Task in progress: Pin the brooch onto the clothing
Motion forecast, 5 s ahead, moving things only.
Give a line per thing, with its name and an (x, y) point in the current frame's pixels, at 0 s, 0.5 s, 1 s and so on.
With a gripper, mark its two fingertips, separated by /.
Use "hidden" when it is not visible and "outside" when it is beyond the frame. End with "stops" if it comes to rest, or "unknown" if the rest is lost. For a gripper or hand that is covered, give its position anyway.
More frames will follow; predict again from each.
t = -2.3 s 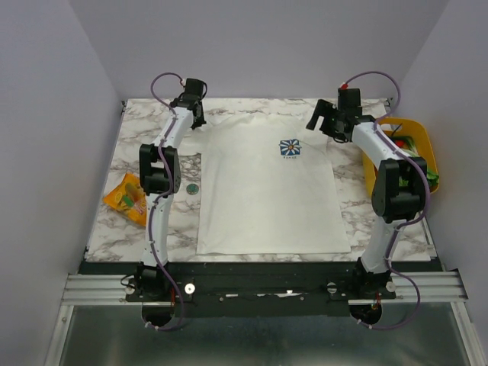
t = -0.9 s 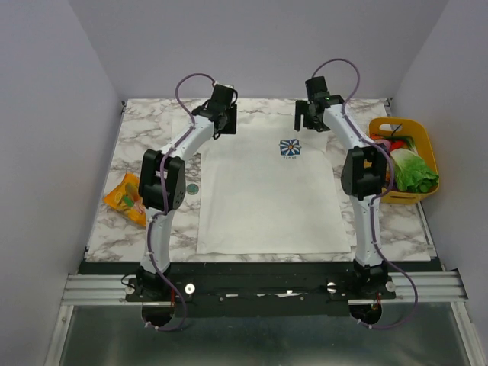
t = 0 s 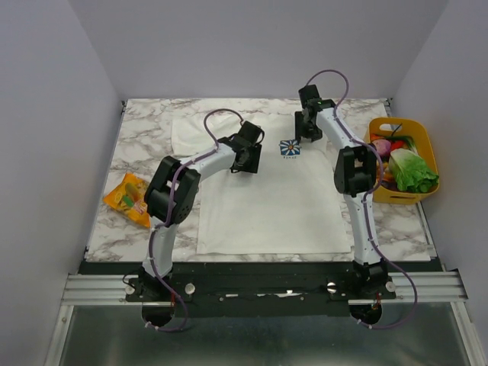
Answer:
white T-shirt with flower print: (265, 182) (265, 182) (265, 182) (266, 182) (265, 184) (265, 185) (266, 190) (267, 197) stops
robot's left gripper: (242, 169)/(254, 171) (245, 173)/(257, 176) (241, 179)/(251, 181) (240, 179)/(250, 182) (236, 186)/(246, 188) (238, 201)/(238, 201) (244, 205)/(244, 205) (246, 218)/(246, 218) (235, 194)/(242, 195) (185, 180)/(200, 176) (183, 190)/(192, 184)
robot's right gripper: (299, 142)/(311, 141) (307, 141)/(307, 141) (339, 129)/(339, 129) (338, 132)/(357, 143) (308, 133)/(331, 138) (309, 204)/(309, 204) (309, 216)/(309, 216) (316, 227)/(316, 227) (313, 212)/(314, 212) (276, 188)/(293, 185) (235, 167)/(239, 166)

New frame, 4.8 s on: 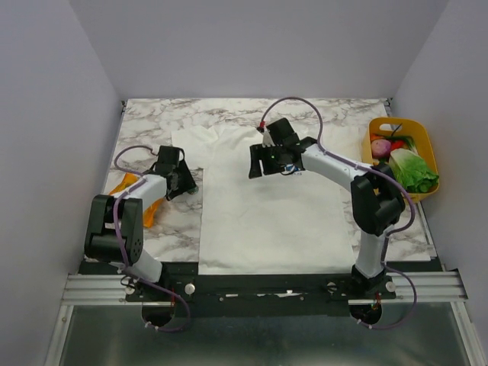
round green brooch: (192, 188) (194, 188) (195, 188) (196, 188) (196, 188) (196, 188) (196, 188) (197, 184) (211, 169) (242, 170) (245, 171)
robot's left gripper: (182, 191)/(194, 186) (188, 187)/(195, 182) (190, 189)/(196, 185) (190, 188)/(195, 184) (190, 187)/(195, 185) (192, 187)/(196, 185) (194, 187)/(194, 187) (192, 183)/(192, 183) (214, 166)/(214, 166) (242, 167)/(242, 167) (243, 167)/(243, 167)
robot's right gripper: (250, 177)/(263, 174) (216, 168)/(216, 168) (198, 183)/(198, 183) (203, 184)/(203, 184) (199, 187)/(199, 187) (199, 188)/(199, 188) (198, 189)/(198, 189) (198, 186)/(202, 185) (227, 153)/(238, 147) (244, 162)/(247, 158) (245, 166)/(245, 165)

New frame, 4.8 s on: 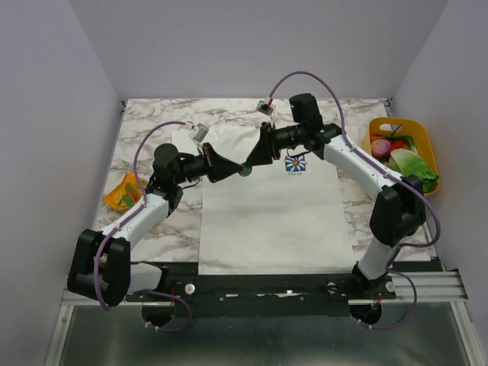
robot's left gripper: (243, 167)/(243, 167) (242, 166)/(242, 167) (234, 153)/(251, 160) (245, 152)/(259, 159) (248, 153)/(248, 153) (228, 150)/(228, 150) (241, 158)/(247, 159) (243, 163)/(255, 165) (244, 169)/(256, 174) (237, 173)/(249, 179) (239, 174)/(249, 179)
robot's right gripper: (245, 165)/(246, 161) (244, 166)/(244, 166) (248, 140)/(248, 140) (250, 141)/(250, 141) (250, 142)/(250, 142) (248, 139)/(260, 141) (256, 150)/(269, 153) (256, 166)/(268, 169) (290, 160)/(301, 168) stops

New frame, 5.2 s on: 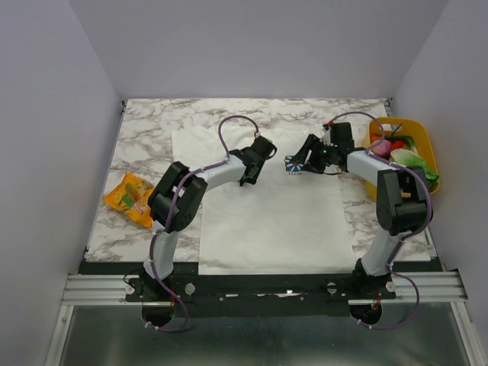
robot's left gripper: (241, 175)/(247, 178) (241, 174)/(245, 176) (233, 168)/(237, 170) (230, 168)/(231, 168) (224, 165)/(225, 166) (218, 166)/(231, 171) (222, 172)/(234, 176) (225, 172)/(231, 174) (219, 171)/(223, 172) (214, 167)/(217, 167) (210, 169)/(210, 169)

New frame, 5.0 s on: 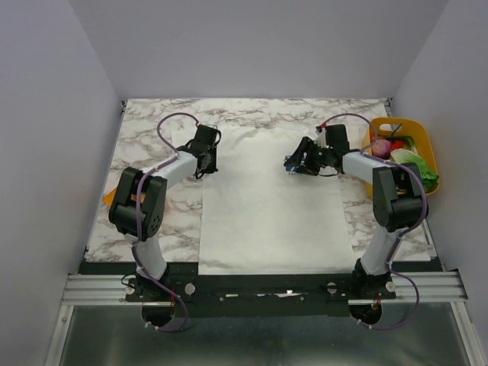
round green brooch: hidden (223, 159) (249, 145) (251, 146) (250, 146) (250, 151) (249, 153) (247, 154) (247, 156) (247, 154) (247, 150)
robot's left gripper: (210, 169)/(210, 169) (224, 160)/(224, 160) (248, 147)/(248, 147) (251, 146)/(251, 146) (249, 143)/(253, 146) (251, 143)/(251, 144) (250, 146)/(250, 146) (249, 146)/(249, 146) (248, 148)/(248, 148) (247, 149)/(247, 149) (248, 143)/(248, 143)
robot's right gripper: (285, 164)/(295, 171) (273, 152)/(284, 155) (256, 148)/(262, 146) (256, 145)/(257, 144) (256, 147)/(256, 147) (256, 150)/(256, 150) (255, 153)/(257, 149) (249, 152)/(251, 146) (245, 152)/(245, 150) (244, 154)/(246, 150) (242, 159)/(246, 152)

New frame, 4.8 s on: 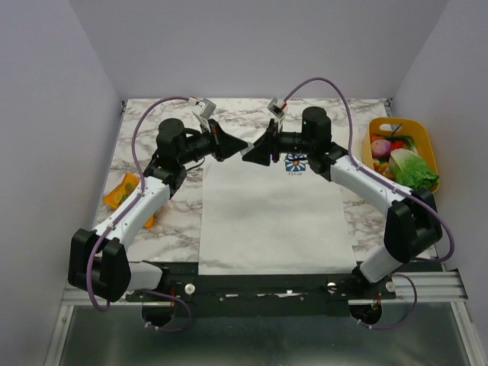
round green brooch: (247, 150) (246, 150) (246, 152) (246, 154) (245, 156) (243, 154) (244, 156) (244, 155) (243, 153) (240, 145) (239, 135)
robot's left gripper: (248, 143)/(248, 143) (247, 143)/(247, 143) (247, 143)/(247, 143) (247, 147)/(247, 147) (245, 148)/(245, 148) (245, 147)/(245, 147) (245, 147)/(245, 147) (244, 149)/(244, 149) (244, 147)/(244, 147) (240, 136)/(240, 136) (237, 128)/(237, 128)
robot's right gripper: (243, 158)/(246, 151) (242, 157)/(245, 149) (244, 151)/(245, 149) (245, 154)/(246, 152) (245, 158)/(248, 151) (243, 153)/(246, 146) (245, 150)/(245, 150) (244, 158)/(247, 148) (247, 161)/(252, 148) (248, 151)/(261, 138) (239, 154)/(251, 142)

